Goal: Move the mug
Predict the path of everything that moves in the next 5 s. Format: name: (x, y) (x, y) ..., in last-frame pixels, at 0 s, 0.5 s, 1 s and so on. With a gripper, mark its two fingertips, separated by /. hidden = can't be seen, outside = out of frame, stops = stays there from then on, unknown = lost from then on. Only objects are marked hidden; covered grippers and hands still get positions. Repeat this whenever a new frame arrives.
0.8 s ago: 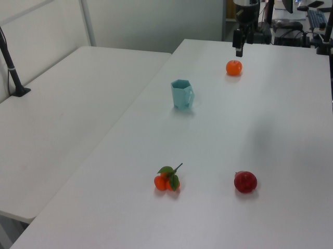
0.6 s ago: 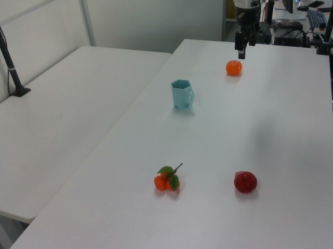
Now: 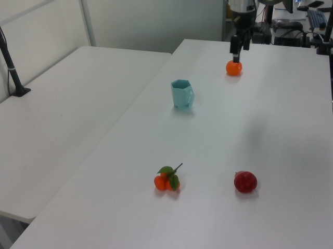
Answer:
light blue hexagonal mug: (182, 94) (182, 94) (182, 94) (182, 94) (182, 93) (186, 83) (209, 78) (234, 87) (240, 100) (246, 103) (248, 104)
gripper: (246, 50)/(236, 62) (224, 64)/(210, 72) (205, 88)/(189, 94) (195, 98)/(183, 103) (191, 98)/(187, 100) (193, 89)/(188, 91) (218, 75)/(215, 78) (247, 88)/(244, 91) (254, 100)/(251, 104) (261, 99)/(256, 109) (258, 82)/(251, 98)

